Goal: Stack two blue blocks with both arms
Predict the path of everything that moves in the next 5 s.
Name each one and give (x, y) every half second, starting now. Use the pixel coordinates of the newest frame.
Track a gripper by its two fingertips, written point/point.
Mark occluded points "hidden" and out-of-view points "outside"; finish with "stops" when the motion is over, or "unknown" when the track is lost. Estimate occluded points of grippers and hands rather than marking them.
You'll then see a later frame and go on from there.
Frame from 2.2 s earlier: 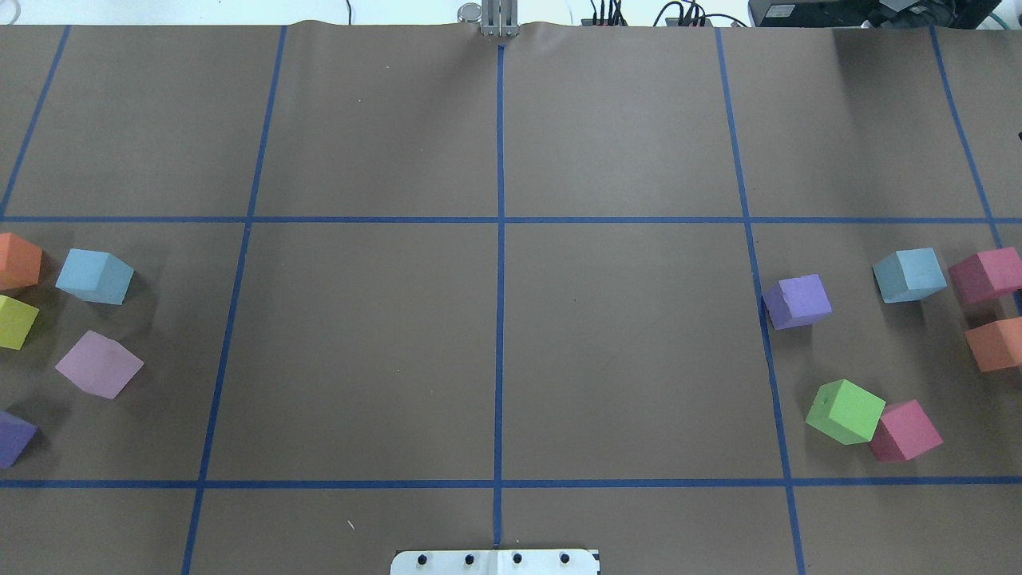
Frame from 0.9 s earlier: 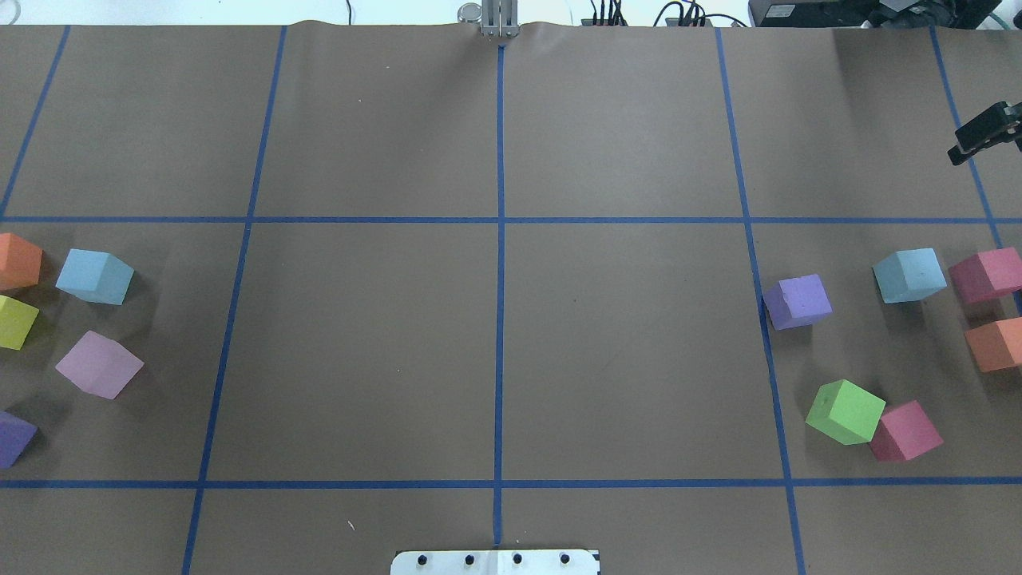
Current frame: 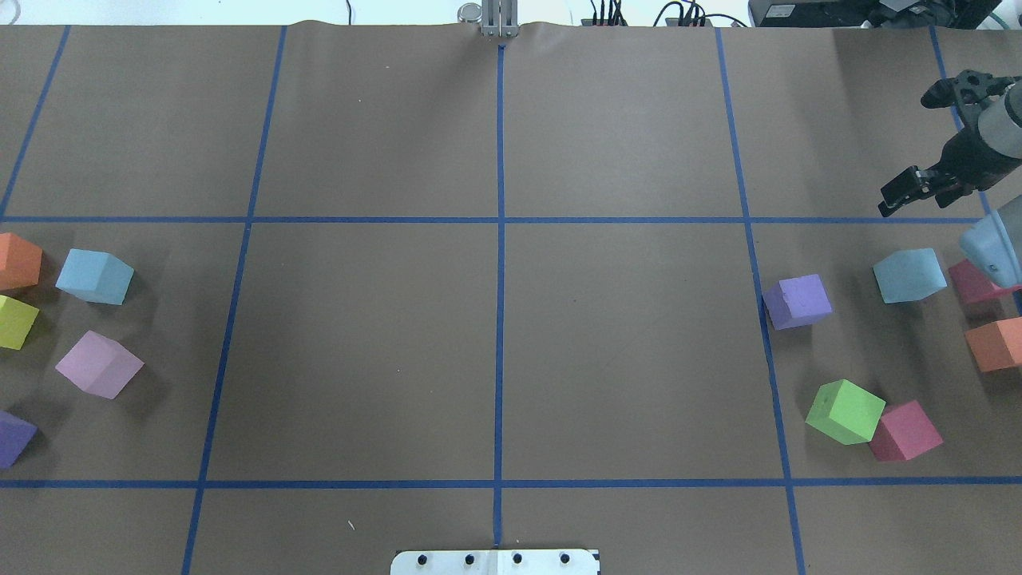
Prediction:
light blue block: (909, 275) (909, 275) (909, 275) (909, 275) (909, 275) (909, 275) (909, 275) (909, 275) (912, 276) (909, 272) (886, 246)
robot's left gripper: outside outside/(29, 154) (10, 188)/(62, 190) (31, 204)/(82, 204) stops
robot's right gripper: (884, 210)/(937, 201) (882, 214)/(937, 207) (903, 236)/(959, 230) (895, 251)/(951, 244) (898, 260)/(955, 252) (897, 265)/(954, 257) (888, 275)/(943, 268) (887, 280)/(943, 273) (889, 283)/(936, 276) (890, 281)/(923, 276) (865, 256)/(898, 252)

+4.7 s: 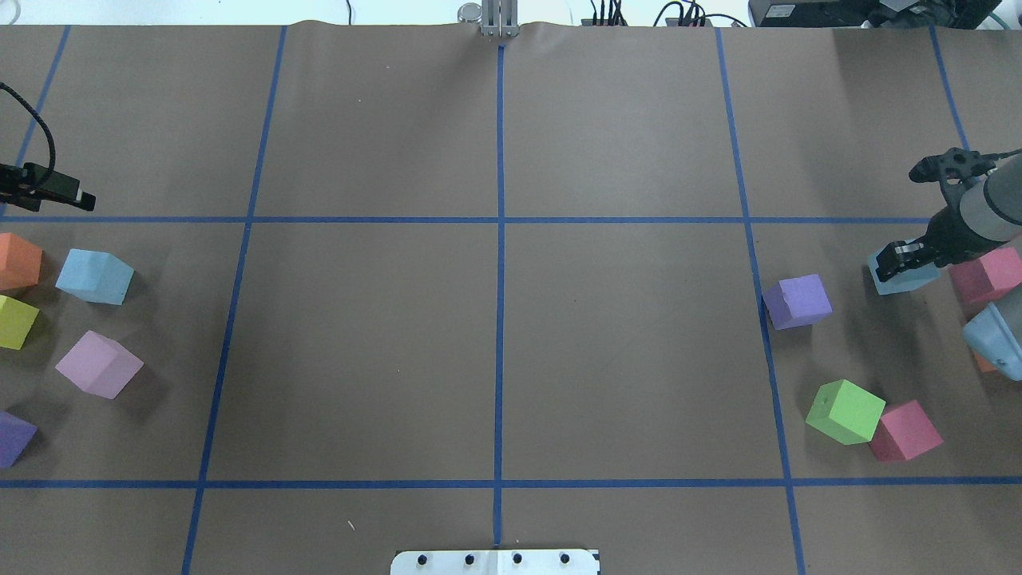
light blue block: (904, 268) (866, 223) (806, 199) (733, 228) (683, 254) (633, 284) (562, 284) (523, 290) (511, 297) (501, 303) (498, 302)
robot's left gripper: (39, 204)/(90, 204) (37, 204)/(90, 202) (44, 228)/(100, 220) (64, 252)/(121, 246) (78, 257)/(134, 260) stops
robot's right gripper: (881, 273)/(914, 269) (843, 227)/(879, 223) (774, 195)/(814, 194) (693, 225)/(734, 226) (653, 259)/(694, 260) (614, 287)/(654, 289) (539, 286)/(578, 290) (504, 293)/(542, 297) (488, 309)/(524, 311) stops

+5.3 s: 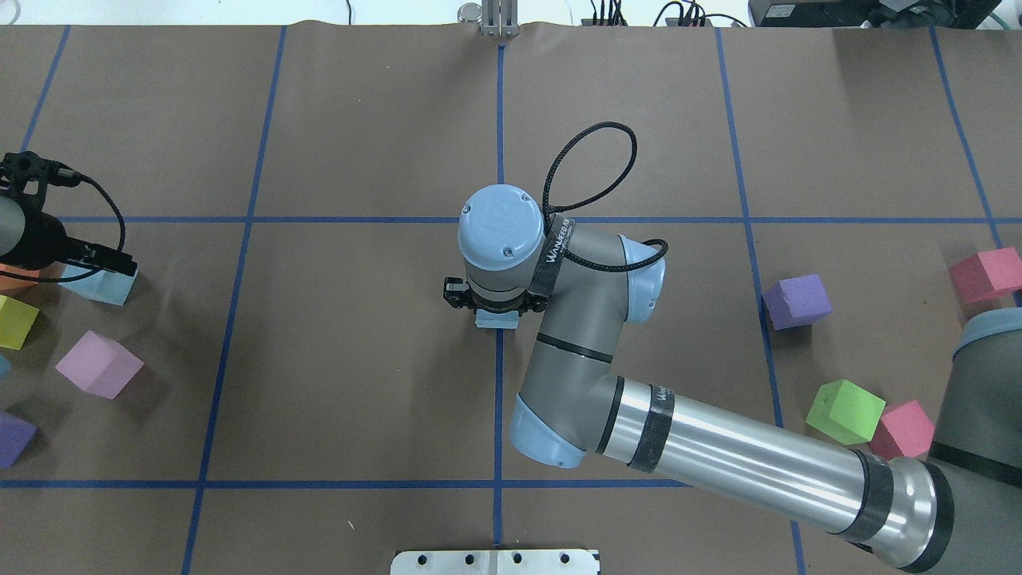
light blue block: (99, 278) (101, 279) (103, 279) (109, 280) (149, 236) (247, 249) (350, 265) (441, 276) (479, 268) (488, 267) (489, 276)
robot's left gripper: (77, 257)/(131, 269) (80, 258)/(131, 269) (87, 261)/(128, 269) (95, 266)/(132, 273) (124, 230)/(165, 234) (226, 192)/(273, 191) (352, 250)/(399, 247) (414, 274)/(462, 272) (459, 263)/(506, 262) (464, 264)/(511, 264) (464, 271)/(510, 271)
robot's right gripper: (481, 309)/(518, 310) (470, 293)/(529, 296) (545, 239)/(606, 240) (709, 173)/(770, 166) (884, 111)/(948, 95) outside outside outside outside stops

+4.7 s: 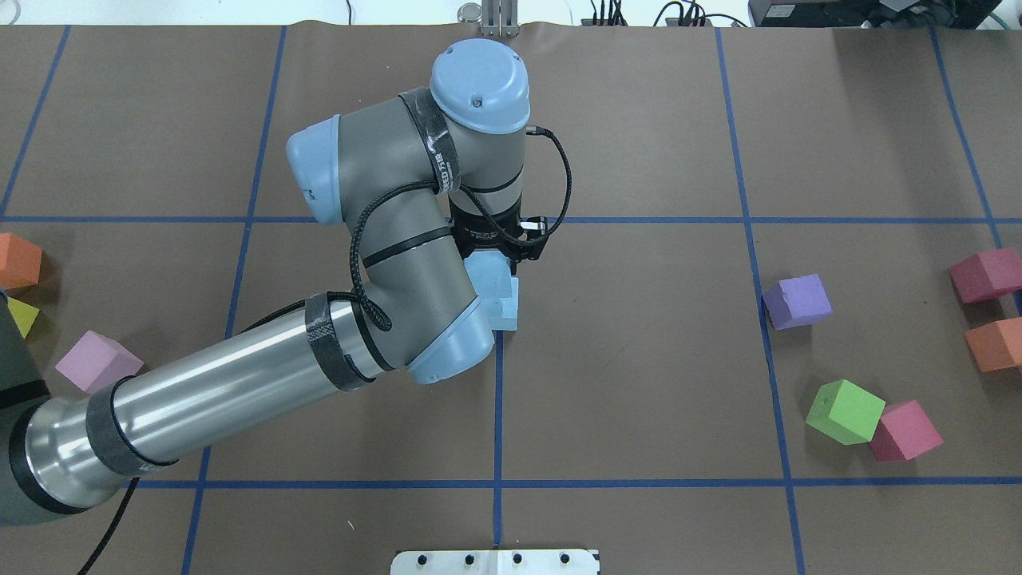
light blue block: (489, 270) (490, 283) (492, 291) (495, 293) (497, 293) (498, 292) (498, 292) (498, 291) (497, 286) stops
robot's left gripper: (464, 268)/(510, 268) (465, 280)/(511, 280) (468, 292)/(514, 292) (472, 291)/(518, 292) (472, 291)/(518, 292) (475, 290)/(521, 291) (475, 289)/(520, 290) (476, 288)/(521, 288) (474, 284)/(520, 286) stops

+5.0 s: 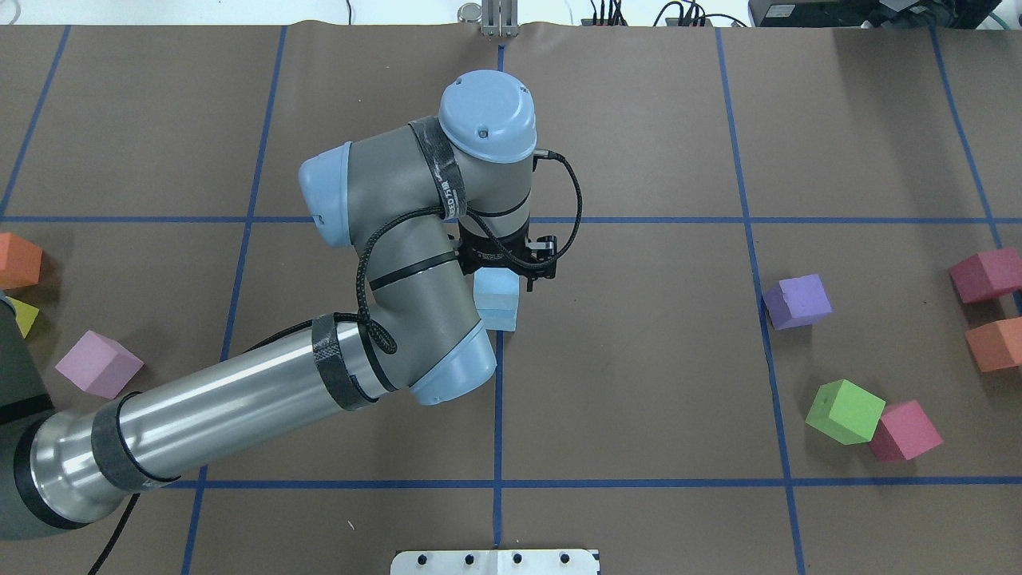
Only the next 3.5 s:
robot's left gripper: (467, 282)/(525, 284) (424, 220)/(493, 221) (236, 135)/(302, 142) (11, 83)/(75, 99) outside outside outside outside

